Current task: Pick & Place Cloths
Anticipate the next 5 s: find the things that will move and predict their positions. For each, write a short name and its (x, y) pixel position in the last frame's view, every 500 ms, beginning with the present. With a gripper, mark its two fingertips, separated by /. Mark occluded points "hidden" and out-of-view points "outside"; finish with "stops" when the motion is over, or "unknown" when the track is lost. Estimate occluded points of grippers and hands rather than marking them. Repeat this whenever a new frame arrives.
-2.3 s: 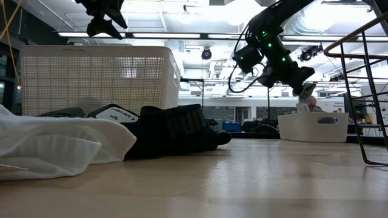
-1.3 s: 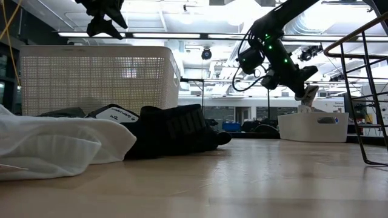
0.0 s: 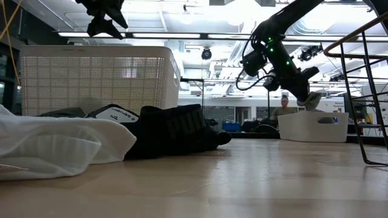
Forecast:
gray socks with white tag: (311, 105) (317, 108) (322, 111) (322, 111) (323, 112) (323, 113) (323, 113) (323, 113) (323, 116) stops
robot's right gripper: (308, 98)/(305, 99) (308, 100)/(305, 97) (307, 91)/(309, 90) (326, 91)/(326, 91) (326, 110)/(326, 110) (317, 104)/(317, 104) (323, 103)/(323, 103) (338, 103)/(338, 103) (319, 121)/(319, 121) (318, 117)/(318, 117) (312, 104)/(319, 103)

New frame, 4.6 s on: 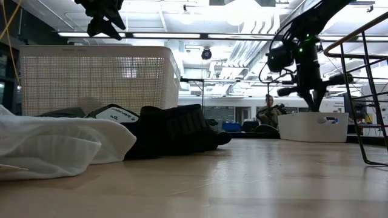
robot's left gripper: (121, 39)/(125, 29) (121, 39)/(125, 29) (129, 28)/(130, 16) (143, 10)/outside (158, 38)/(147, 29) (183, 97)/(171, 104) (182, 123)/(175, 133) (180, 131)/(175, 137) (175, 146)/(170, 151) (178, 140)/(177, 140) (209, 71)/(209, 71)
robot's right gripper: (317, 114)/(317, 114) (308, 101)/(319, 100) (294, 77)/(310, 81) (291, 67)/(306, 72) (290, 58)/(302, 63) (292, 51)/(303, 57) stops

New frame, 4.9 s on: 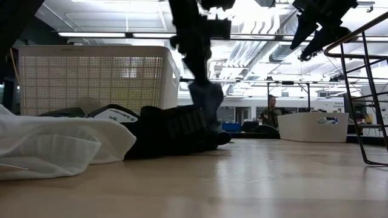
dark blue socks with tag: (206, 109) (217, 63) (230, 36) (245, 25) (240, 26) (239, 23) (250, 32) (264, 44) (281, 56) (305, 71) (311, 86)
robot's left gripper: (206, 87)/(206, 87) (214, 32)/(214, 32) (225, 7)/(225, 7) outside outside outside outside outside outside outside outside
robot's right gripper: (291, 50)/(302, 56) (289, 44)/(295, 52) (268, 4)/(267, 18) (249, 5)/(250, 16) (233, 17)/(234, 28) (232, 22)/(234, 28) (233, 23)/(233, 23) (241, 31)/(241, 31) (278, 64)/(278, 64) (299, 72)/(299, 72) (302, 79)/(302, 79)

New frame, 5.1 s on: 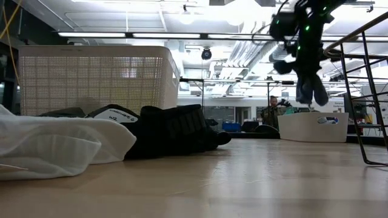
dark blue socks with tag: (311, 89) (311, 106) (312, 108) (311, 108) (310, 109) (310, 110) (310, 114) stops
black wire basket: (373, 91) (373, 91) (370, 91) (370, 91) (370, 91) (370, 91) (366, 92) stops
robot's right gripper: (303, 85)/(303, 85) (302, 109)/(302, 109) (300, 116)/(300, 116) (293, 108)/(302, 107) (300, 88)/(307, 89) (305, 93)/(305, 93) (300, 113)/(300, 113) (298, 105)/(298, 105) (280, 80)/(280, 80) (286, 87)/(286, 87) (293, 105)/(293, 106)

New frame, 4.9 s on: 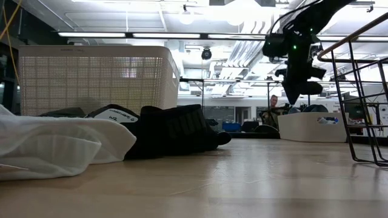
robot's left gripper: outside outside outside outside outside outside (133, 18)/(132, 3) (90, 27)/(84, 12) (54, 49)/(60, 40) (1, 98)/(25, 97) outside/(14, 124)
robot's right gripper: (292, 103)/(292, 104) (296, 114)/(296, 114) (284, 98)/(284, 98) (278, 78)/(281, 79) (262, 61)/(269, 65) (264, 47)/(270, 53) (269, 42)/(274, 47) (272, 39)/(276, 45) (278, 36)/(281, 42) stops

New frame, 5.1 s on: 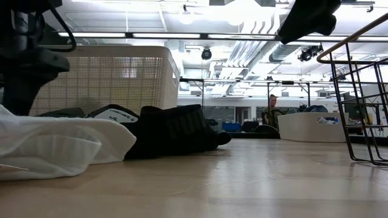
black underwear with white Puma lettering: (56, 124) (56, 124) (56, 124) (55, 125) (54, 124) (52, 124) (49, 115) (61, 85) (113, 37) (176, 4) (200, 0)
robot's left gripper: outside/(19, 125) outside/(37, 122) (21, 123)/(68, 111) (34, 143)/(81, 128) (17, 155)/(65, 148) (13, 156)/(35, 154) (30, 140)/(32, 139) (57, 82)/(59, 81) (112, 14)/(113, 13) outside outside
robot's right gripper: (279, 36)/(282, 42) (279, 36)/(282, 42) (279, 36)/(282, 42) (279, 36)/(282, 42) (279, 36)/(282, 42) (279, 36)/(282, 42) (280, 36)/(282, 42) (281, 36)/(283, 43) (281, 36)/(283, 42) (271, 22)/(272, 30) (263, 6)/(259, 20)

